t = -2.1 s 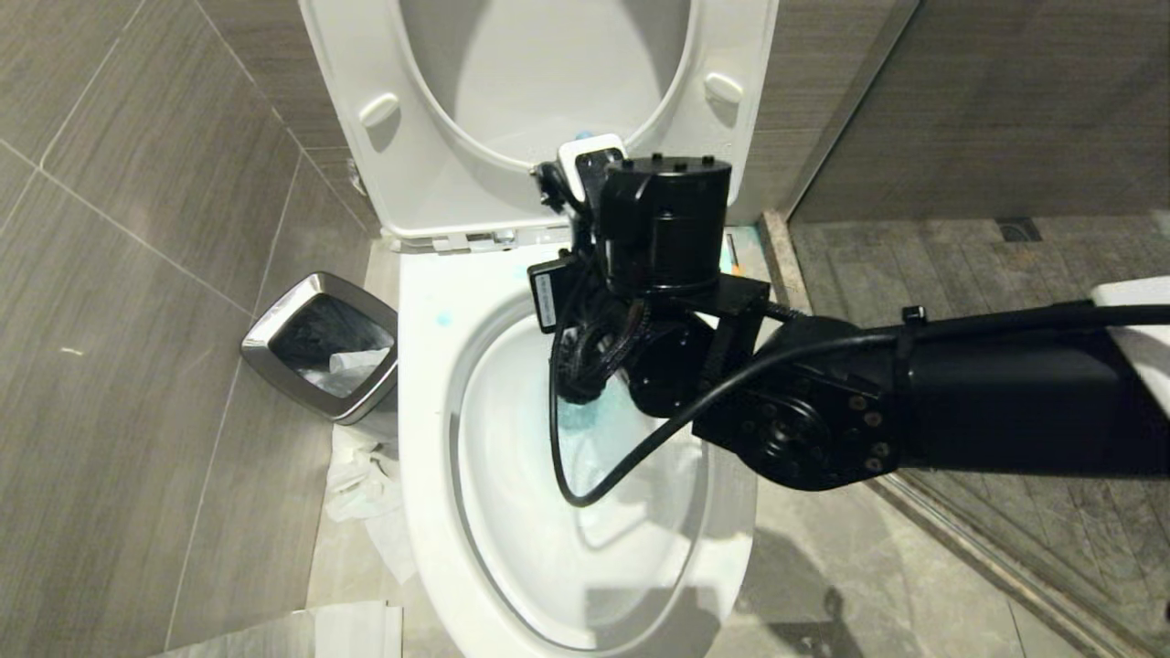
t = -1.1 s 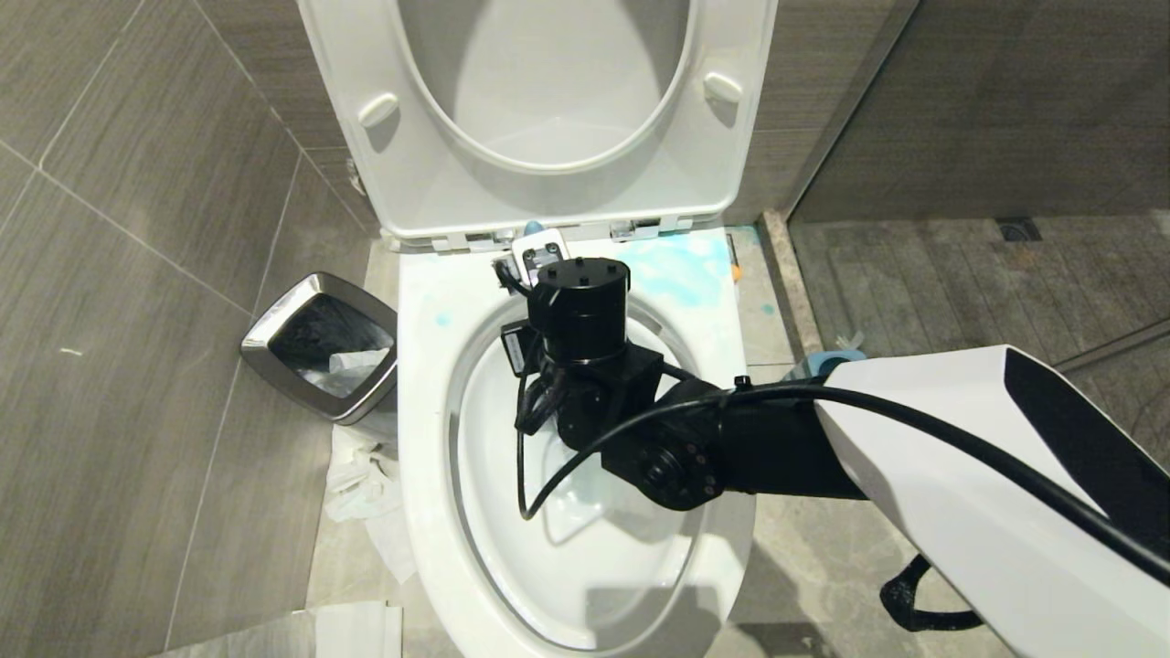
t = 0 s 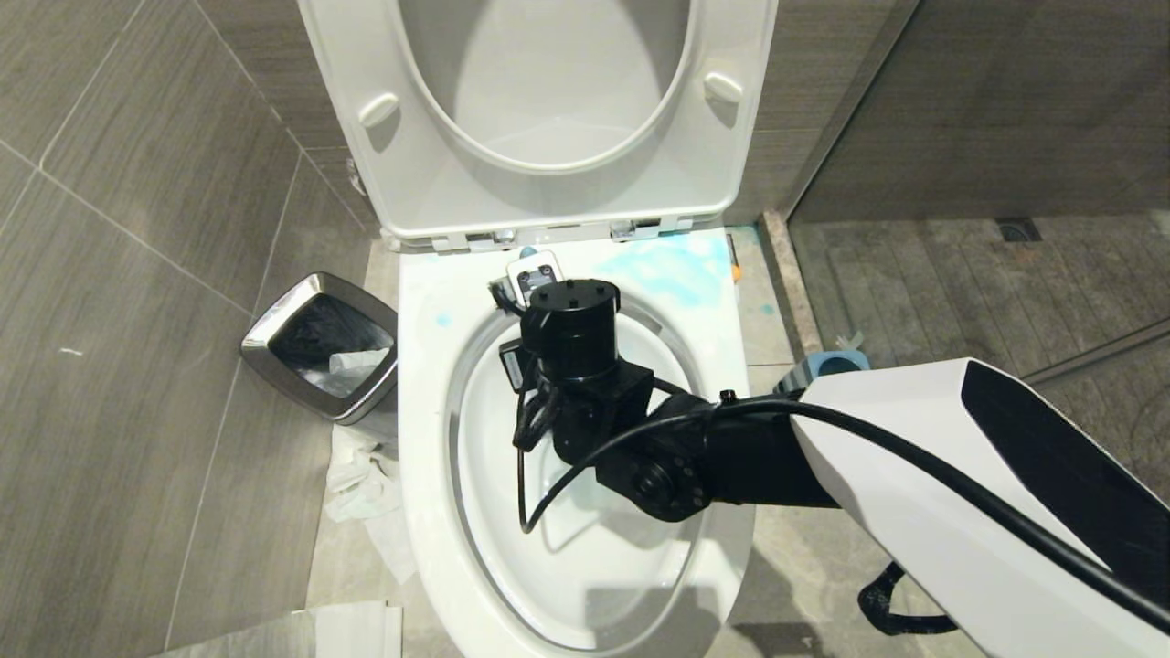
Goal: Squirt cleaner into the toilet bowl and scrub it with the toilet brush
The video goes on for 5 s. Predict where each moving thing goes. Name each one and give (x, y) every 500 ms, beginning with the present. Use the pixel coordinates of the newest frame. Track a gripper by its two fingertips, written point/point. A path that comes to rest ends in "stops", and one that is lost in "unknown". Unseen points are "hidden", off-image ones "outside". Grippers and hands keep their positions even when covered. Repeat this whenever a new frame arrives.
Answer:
blue-handled toilet brush: (554, 355) (566, 325) (612, 210) (673, 149) (710, 120) (740, 127) (795, 151) (892, 204) (933, 256) (926, 279) (914, 307)
robot's right gripper: (542, 325)/(554, 321) (552, 293)/(566, 289) (606, 165)/(625, 162) outside outside outside outside (905, 133)/(924, 130) (950, 207)/(966, 206) (943, 240)/(957, 241) (934, 263)/(947, 263)

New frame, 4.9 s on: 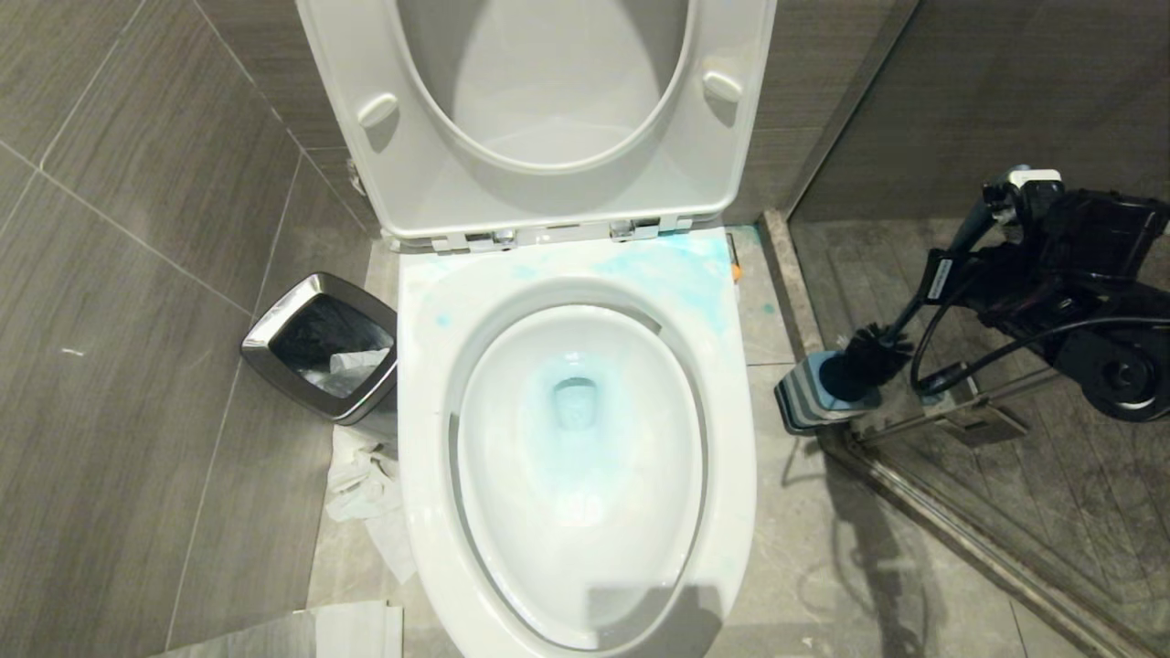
blue-handled toilet brush: (920, 302) (900, 321) (882, 334) (886, 345) stops
robot's right gripper: (938, 256)/(951, 257) (921, 273)/(934, 273) (895, 296)/(907, 296) (876, 338)/(886, 338) (885, 395)/(887, 395) (921, 426)/(922, 426) (1026, 318)/(1029, 318) outside outside outside outside

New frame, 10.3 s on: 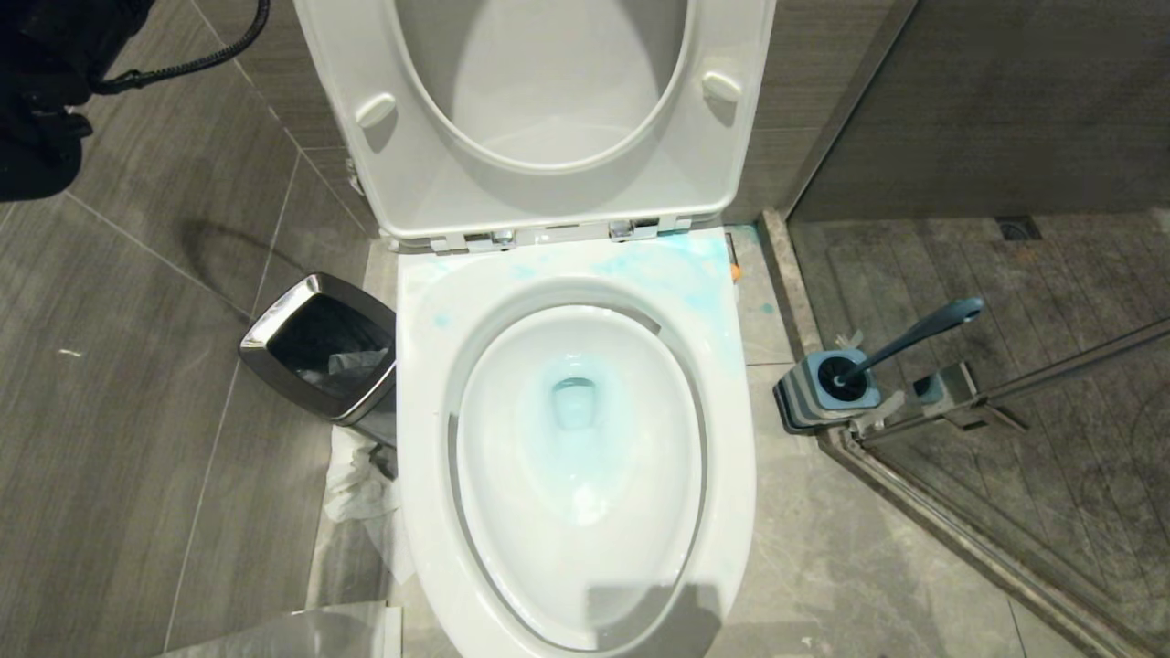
robot's left gripper: outside outside outside (334, 12)/(336, 12) (343, 24)/(345, 24) (332, 10)/(334, 10) outside outside outside outside outside

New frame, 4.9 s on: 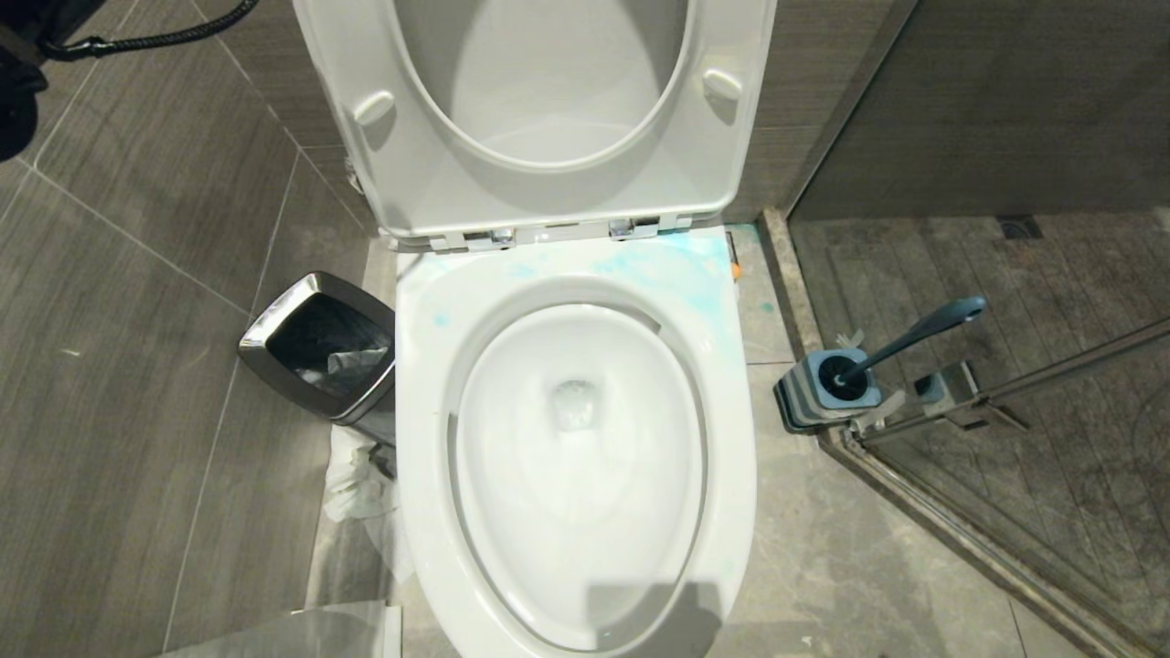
white toilet lid: (541, 88) (541, 88) (544, 91) (551, 100) (562, 153) (571, 252) (575, 273) (575, 293) (578, 311) (584, 378) (586, 436)
white toilet seat ring: (543, 104) (543, 104) (546, 107) (554, 129) (566, 222) (576, 361) (579, 368) (581, 388) (581, 406) (584, 422) (587, 448)
robot's left gripper: outside outside outside outside (298, 230)/(299, 229) (279, 292)/(281, 290) (288, 287)/(290, 286) (321, 157)/(323, 156) (409, 216)/(411, 216) (453, 311)/(454, 311) (467, 385)/(469, 386)

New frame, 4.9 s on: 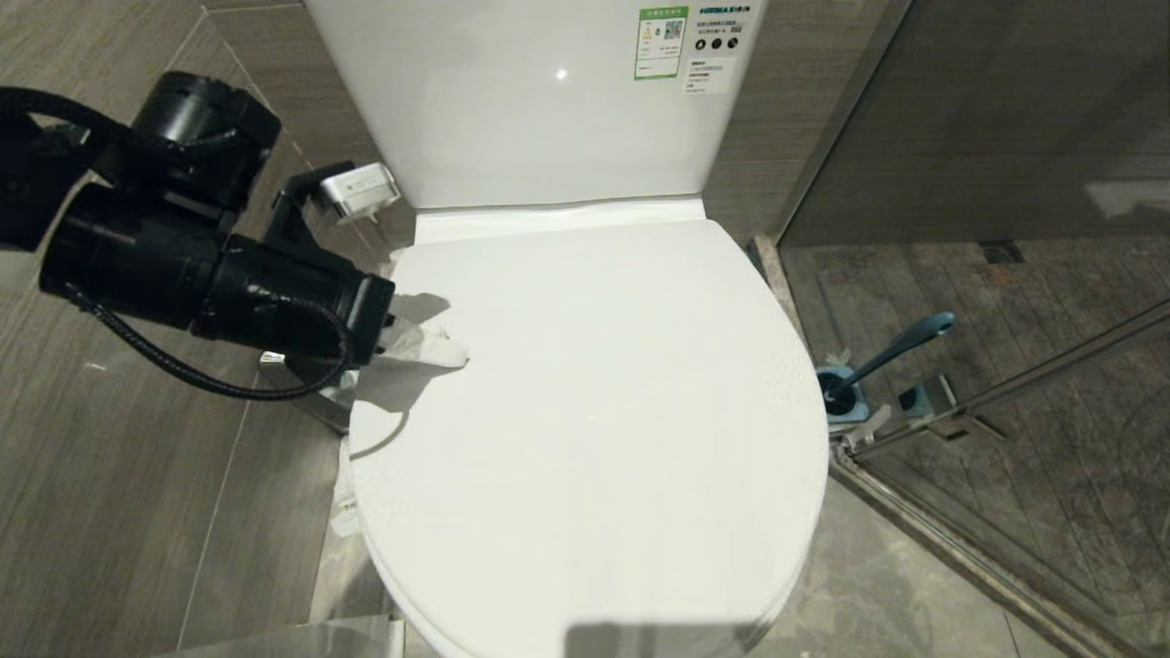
robot's left gripper: (468, 366)/(469, 366) (464, 425)/(466, 425) (468, 449)/(469, 449) (446, 369)/(447, 369) (311, 257)/(313, 257) (131, 95)/(135, 95) outside outside outside outside outside

